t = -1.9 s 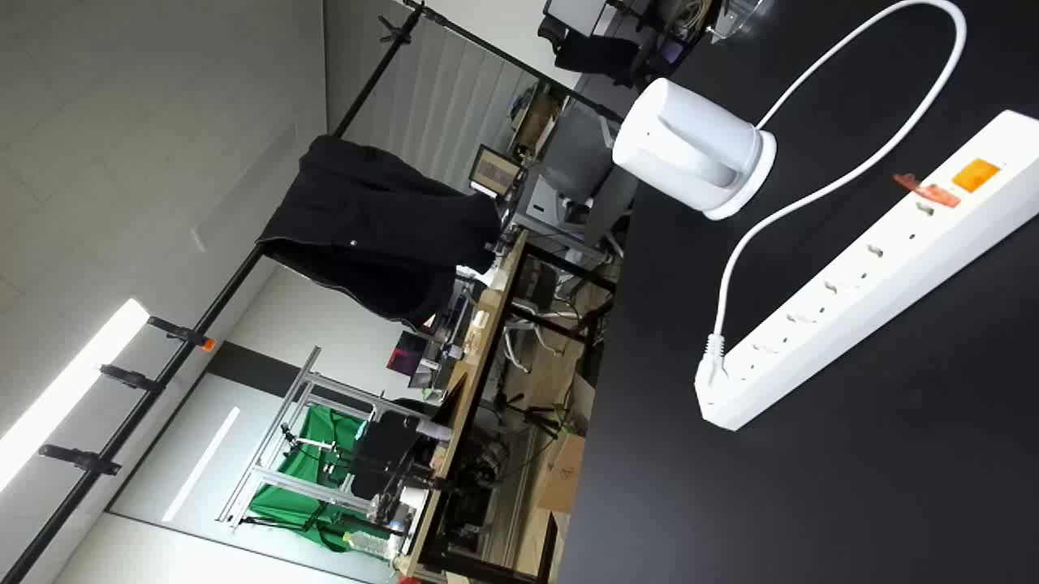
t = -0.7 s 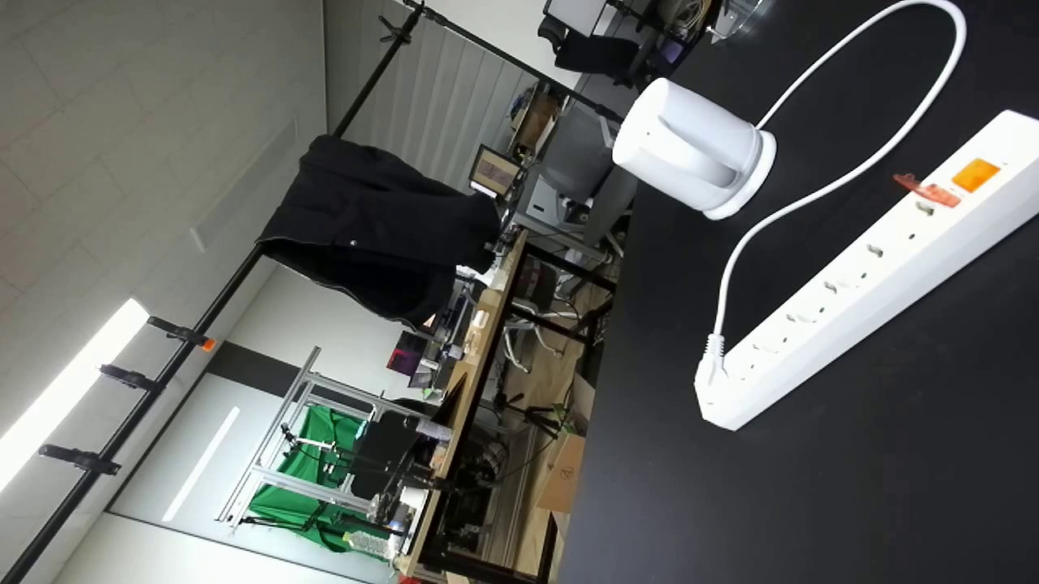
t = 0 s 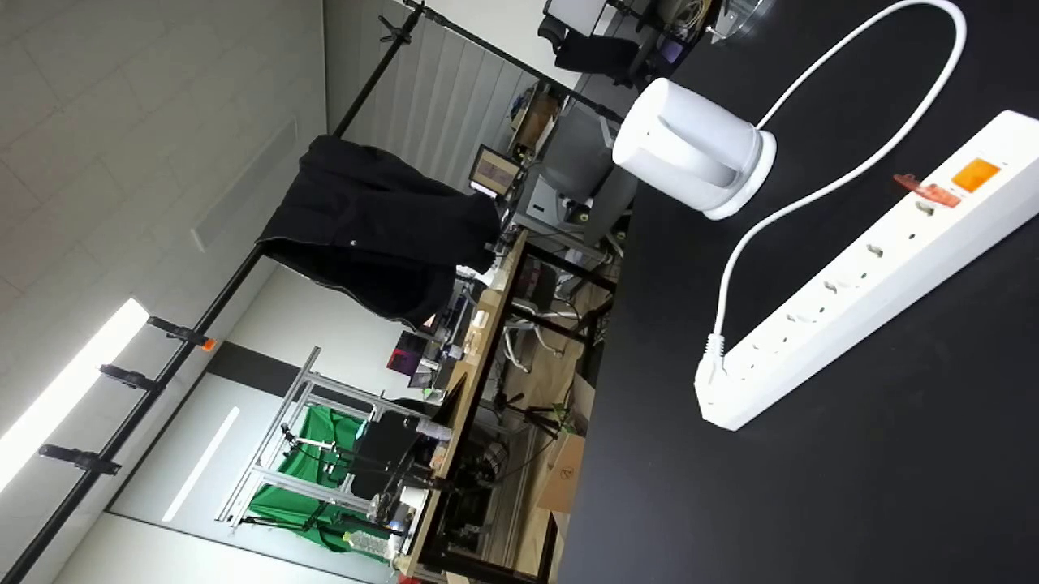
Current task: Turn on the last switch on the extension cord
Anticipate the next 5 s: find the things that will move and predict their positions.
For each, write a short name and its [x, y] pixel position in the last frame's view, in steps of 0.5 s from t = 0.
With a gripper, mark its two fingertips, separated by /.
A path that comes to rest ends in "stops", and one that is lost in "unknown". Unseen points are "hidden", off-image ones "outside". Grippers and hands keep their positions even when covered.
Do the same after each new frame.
black robot gripper: outside outside outside outside outside outside [755, 32]/[752, 27] [770, 37]/[766, 32] [784, 42]/[781, 37] [865, 32]/[865, 26] [945, 22]/[949, 16]

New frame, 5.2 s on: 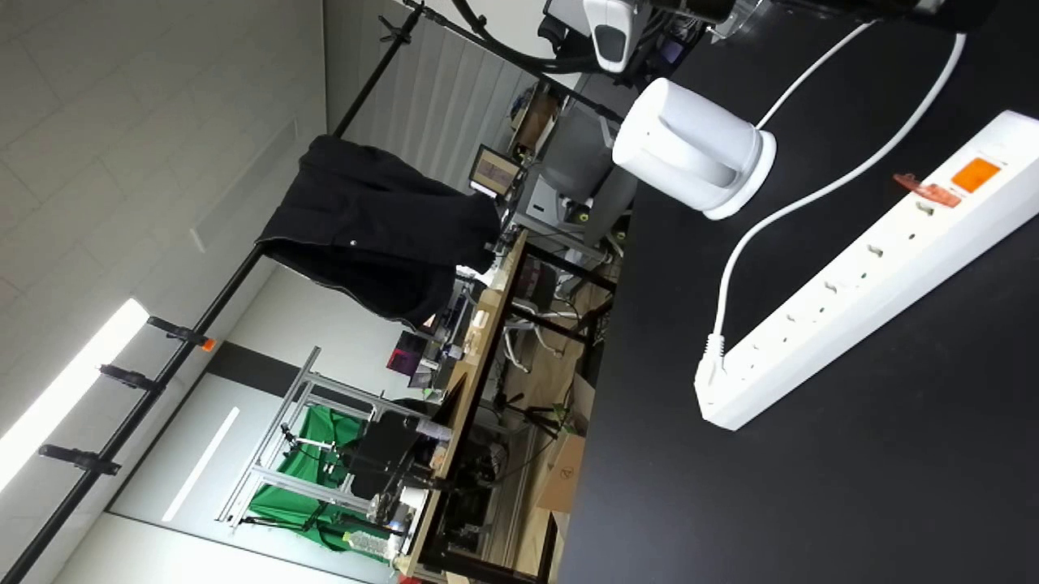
black robot gripper: [977, 18]/[982, 11] [973, 60]/[978, 53] [964, 98]/[969, 92] [970, 119]/[975, 112] [962, 146]/[966, 139] [966, 162]/[968, 156] [973, 171]/[974, 164] [982, 176]/[982, 169] [984, 172]/[984, 165] stops

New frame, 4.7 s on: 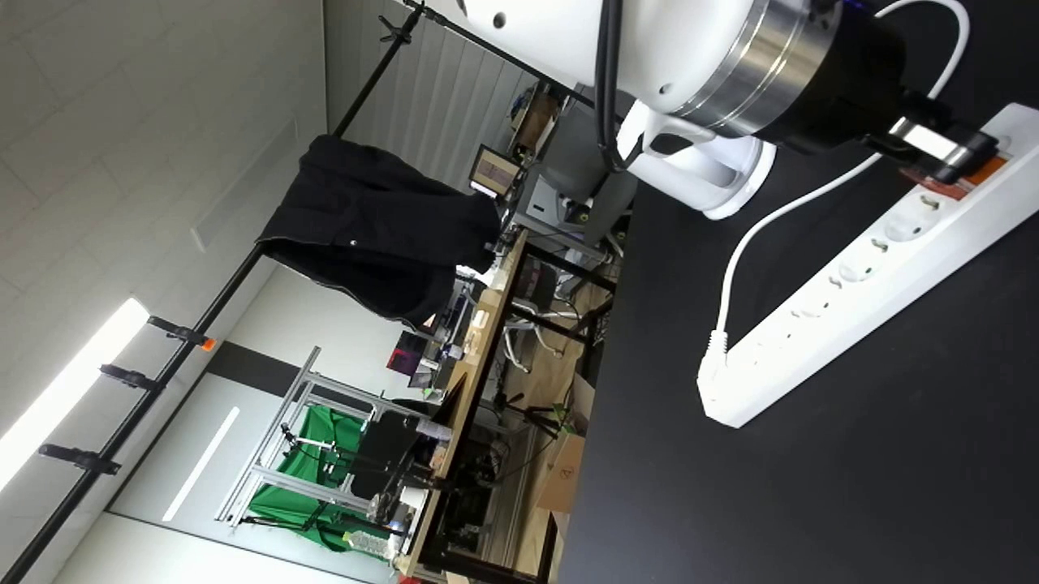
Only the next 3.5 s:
white power strip: [881, 264] [881, 264] [881, 261] [877, 248] [874, 240] stops
black robot gripper: [984, 167]/[984, 161] [980, 166]/[980, 160] [976, 164]/[976, 158] [969, 155]/[969, 149] [950, 148]/[951, 142] [919, 143]/[922, 137] outside outside

